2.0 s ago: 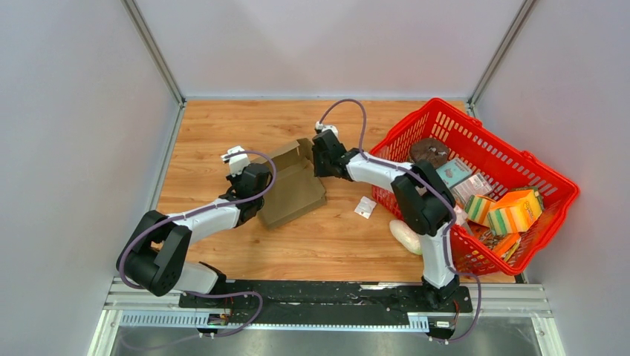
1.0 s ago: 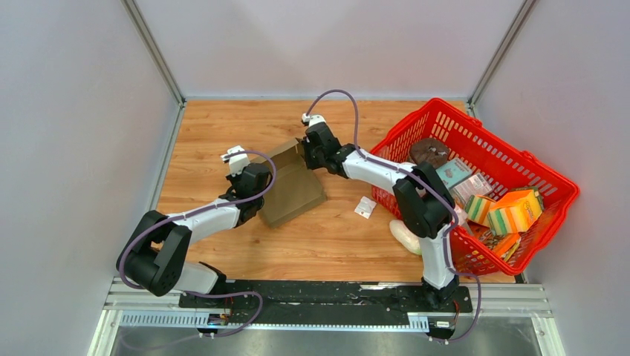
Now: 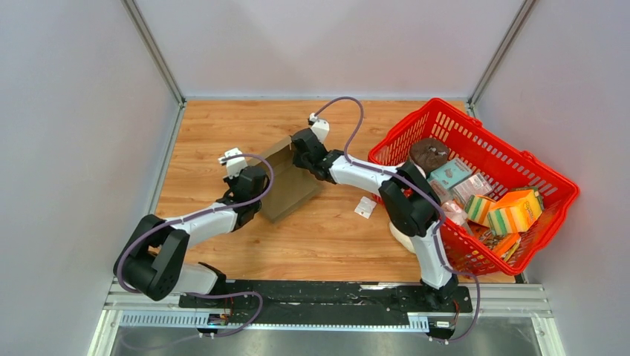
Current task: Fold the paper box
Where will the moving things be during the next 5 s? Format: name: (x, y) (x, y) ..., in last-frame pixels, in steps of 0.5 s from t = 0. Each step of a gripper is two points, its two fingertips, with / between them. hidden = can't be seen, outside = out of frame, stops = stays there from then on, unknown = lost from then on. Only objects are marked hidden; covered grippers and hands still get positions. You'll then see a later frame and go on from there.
robot's right gripper: (297, 157)/(297, 157) (293, 153)/(293, 153) (288, 148)/(288, 148) (283, 172)/(289, 171) (323, 151)/(334, 142) (310, 159)/(317, 150) (307, 155)/(309, 153) (303, 154)/(308, 150) (305, 149)/(305, 149) (303, 148)/(303, 148) (304, 159)/(323, 153)

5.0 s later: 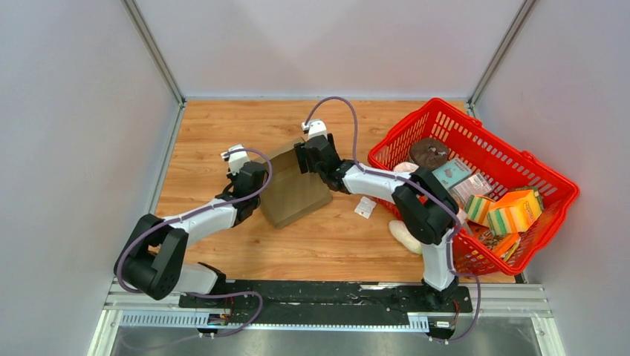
brown cardboard box: (290, 183) (289, 183) (288, 183) (289, 181) (284, 171) (278, 164) (272, 165) (269, 163) (274, 157) (281, 159) (285, 184)
robot's left gripper: (246, 179)/(252, 177) (239, 184)/(256, 177) (258, 224)/(268, 216) (272, 219)/(274, 216) (273, 207)/(273, 207) (270, 205)/(270, 205) (266, 206)/(266, 206) (268, 205)/(268, 205) (272, 210)/(272, 204) (256, 191)/(261, 188) (255, 163)/(269, 165)
robot's right gripper: (304, 159)/(323, 153) (302, 152)/(323, 145) (311, 145)/(331, 139) (312, 147)/(333, 140) (313, 126)/(337, 124) (299, 178)/(324, 182) (297, 187)/(320, 191) (296, 186)/(308, 187) (298, 170)/(298, 170) (310, 145)/(310, 145) (307, 161)/(307, 161)

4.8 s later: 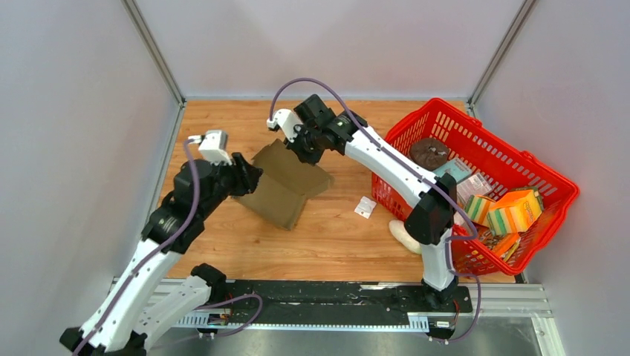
brown cardboard box: (282, 184) (290, 183) (296, 184) (301, 186) (288, 186) (275, 186) (270, 185) stops
small white packet: (365, 208) (365, 208) (365, 208) (365, 208) (365, 208) (365, 208) hidden hidden (363, 208) hidden (331, 219)
robot's left gripper: (249, 169)/(262, 169) (260, 150)/(273, 155) (273, 145)/(278, 148) (281, 154)/(281, 154) (250, 171)/(250, 171) (235, 178)/(235, 178) (232, 180)/(232, 180) stops
robot's right gripper: (304, 158)/(304, 158) (310, 162)/(310, 162) (312, 164)/(312, 164) (311, 169)/(316, 156) (339, 148)/(363, 136) (333, 192)/(358, 183) (357, 202)/(357, 202) (368, 202)/(368, 202) (373, 205)/(373, 205) (343, 222)/(343, 222) (324, 221)/(346, 208)

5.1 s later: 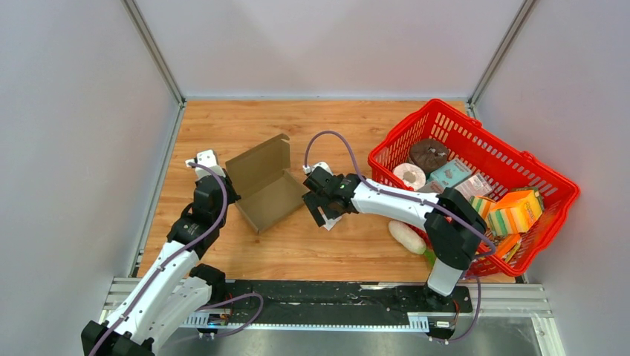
small white packet: (331, 219) (331, 219) hidden (332, 220) (332, 220) (332, 220) (331, 220) hidden (321, 206) (319, 210) (318, 211)
robot's right gripper: (322, 219)/(344, 205) (323, 225)/(341, 211) (326, 223)/(334, 217) (323, 216)/(330, 210) (313, 222)/(335, 205) (323, 225)/(345, 211) (325, 225)/(338, 216) (330, 222)/(338, 217) (316, 203)/(323, 198) (296, 205)/(315, 193) (309, 213)/(330, 203)

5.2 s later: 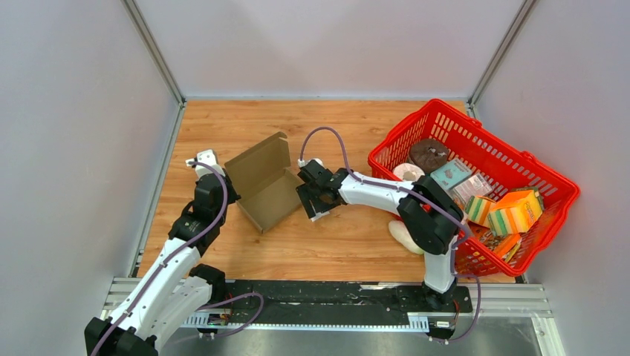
brown cardboard box: (267, 183) (267, 183) (267, 183) (267, 183) (269, 182) (271, 181) (274, 175) (277, 169) (282, 174) (281, 180) (281, 181)
small white packet: (318, 211) (316, 211) (316, 208) (296, 195) (285, 192) (283, 192) (285, 187) (286, 182) (294, 184) stops
robot's left gripper: (228, 181)/(228, 181) (228, 181)/(228, 181) (228, 181)/(228, 181) (228, 181)/(228, 181) (229, 181)/(229, 181) (230, 181)/(230, 181) (231, 176)/(231, 176) (237, 158)/(237, 158) (250, 165)/(250, 165) (252, 181)/(252, 181) (240, 169)/(250, 167)
robot's right gripper: (312, 213)/(330, 205) (316, 212)/(324, 208) (320, 211)/(324, 209) (305, 194)/(310, 192) (282, 169)/(298, 160) (291, 151)/(299, 144) (283, 144)/(284, 144) (297, 139)/(298, 139) (308, 149)/(308, 149) (309, 162)/(309, 162) (310, 160)/(310, 160)

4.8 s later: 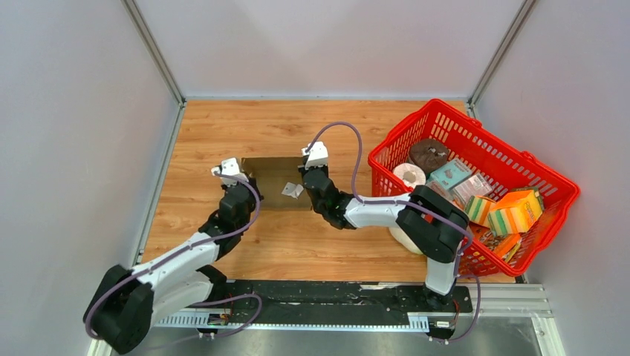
brown cardboard box: (279, 184) (285, 177) (285, 175) (286, 176) (286, 177) (287, 177) (288, 177) (290, 176) (292, 173) (294, 183) (297, 190)
small white packet: (292, 190) (298, 185) (298, 185) (299, 186) (299, 186) (300, 187) (300, 186) (301, 185) (305, 179) (307, 188) (310, 192)
robot's left gripper: (252, 177)/(253, 177) (243, 173)/(255, 171) (253, 161)/(263, 161) (241, 158)/(255, 159) (248, 164)/(253, 164) (251, 163)/(251, 163) (253, 162)/(253, 162) (255, 161)/(255, 161) (257, 158)/(257, 158) (264, 166)/(264, 166) (268, 176)/(268, 176)
robot's right gripper: (310, 162)/(310, 162) (315, 153)/(315, 153) (314, 149)/(314, 149) (313, 149)/(313, 149) (312, 149)/(313, 149) (310, 151)/(313, 149) (313, 154)/(319, 151) (317, 153)/(317, 153) (319, 148)/(319, 148) (324, 162)/(324, 162) (327, 170)/(328, 170)

